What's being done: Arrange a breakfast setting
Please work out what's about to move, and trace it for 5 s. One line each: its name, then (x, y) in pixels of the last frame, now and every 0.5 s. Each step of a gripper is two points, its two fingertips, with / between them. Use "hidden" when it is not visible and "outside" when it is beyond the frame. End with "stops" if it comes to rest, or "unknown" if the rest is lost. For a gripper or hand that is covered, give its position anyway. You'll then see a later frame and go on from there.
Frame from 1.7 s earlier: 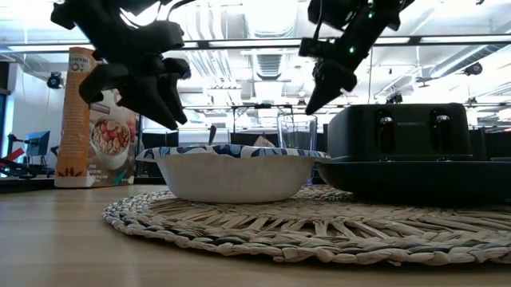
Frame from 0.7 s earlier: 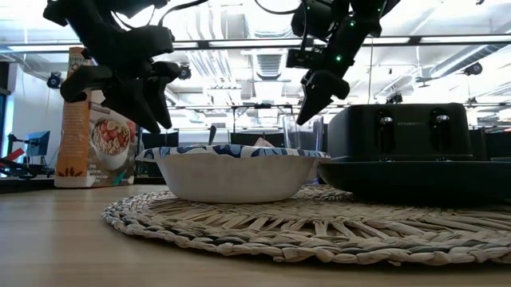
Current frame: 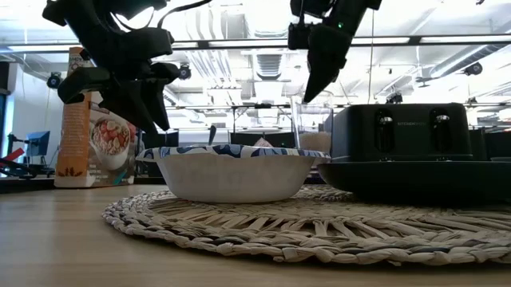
clear glass with white contents: (313, 135) (322, 132) (332, 128) (338, 127) (345, 134) (352, 137) (350, 136) (344, 136) (342, 137) (336, 133) (331, 132)
black plate: (426, 182) (431, 182) (436, 183) stops
robot's right gripper: (303, 97)/(303, 97) (305, 86)/(305, 86) (311, 80)/(311, 80) (327, 78)/(327, 78) (336, 92)/(336, 92) (338, 96)/(338, 97) (328, 92)/(328, 93) (327, 92)/(327, 92) (330, 91)/(330, 91) (319, 80)/(319, 80) (318, 86)/(318, 86)

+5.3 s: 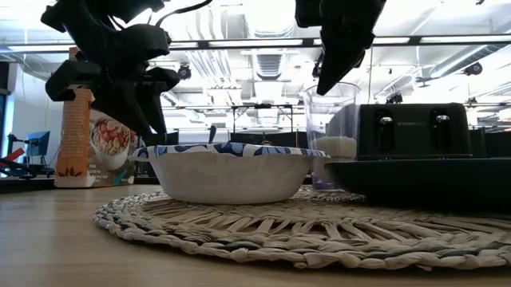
robot's left gripper: (161, 134)/(150, 136) (161, 131)/(150, 133) (175, 115)/(168, 118) (191, 102)/(189, 104) (206, 57)/(206, 54) (173, 49)/(175, 43) (152, 47)/(155, 41) (126, 65)/(131, 61) (100, 76)/(107, 75) (90, 85)/(95, 85) (89, 86)/(94, 85)
robot's right gripper: (318, 87)/(318, 88) (322, 74)/(322, 78) (319, 56)/(317, 59) (328, 72)/(325, 73) (334, 57)/(335, 59) (355, 67)/(356, 70) (367, 62)/(367, 65) (379, 75)/(380, 79) (374, 72)/(375, 75) (385, 73)/(385, 76) (386, 83)/(386, 86)

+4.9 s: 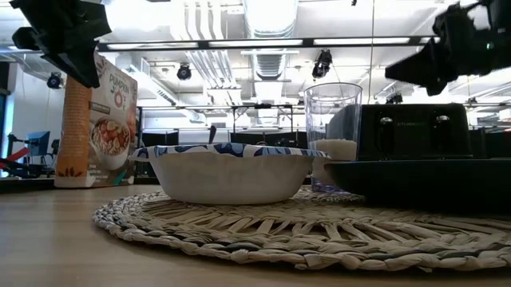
Pumpkin O's cereal box: (97, 120) (97, 120) (97, 120) (97, 120) (97, 120) (97, 120) (98, 121) (102, 124) (125, 118) (148, 111) (171, 105)
robot's left gripper: (90, 85)/(95, 85) (88, 86)/(94, 86) (99, 84)/(104, 83) (71, 87)/(80, 86) (55, 85)/(86, 82) (58, 91)/(89, 97) (67, 107)/(98, 113) (84, 114)/(103, 118) (118, 99)/(119, 99) (137, 89)/(137, 89) (152, 84)/(152, 84)
robot's right gripper: (386, 79)/(385, 82) (388, 89)/(387, 90) stops

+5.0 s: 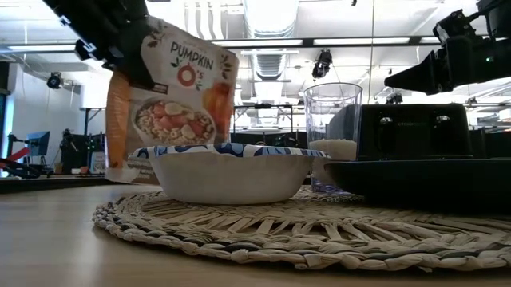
Pumpkin O's cereal box: (171, 105) (180, 108) (180, 109) (178, 109) (178, 109) (177, 110) (178, 109) (178, 109) (177, 112) (181, 107) (181, 95)
robot's left gripper: (152, 84)/(152, 84) (161, 85)/(164, 85) (156, 77)/(166, 75) (129, 83)/(137, 81) (134, 114)/(144, 113) (137, 121)/(153, 120) (139, 124)/(157, 123) (142, 130)/(158, 129) (147, 136)/(162, 134) (158, 137)/(158, 137) (157, 115)/(157, 115)

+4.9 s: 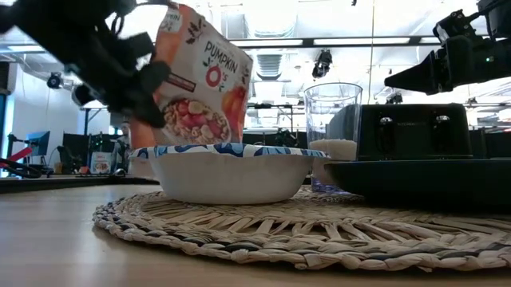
Pumpkin O's cereal box: (185, 101) (162, 72) (120, 39) (83, 17) (84, 5) (104, 2) (124, 11) (136, 20) (137, 25) (137, 30) (144, 33)
robot's left gripper: (161, 123)/(161, 123) (132, 73)/(132, 73) (69, 1)/(69, 1) outside outside outside outside outside outside outside outside

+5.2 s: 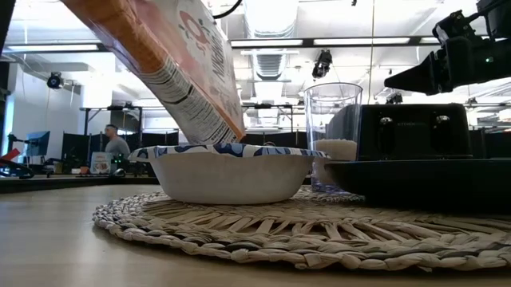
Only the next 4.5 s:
Pumpkin O's cereal box: (147, 33) (137, 29) (141, 30) (113, 32) (79, 26) (72, 32) (89, 40) (103, 53) (104, 78) (118, 84)
robot's left gripper: outside outside outside outside outside outside outside outside (74, 9)/(74, 9) (98, 29)/(98, 29)

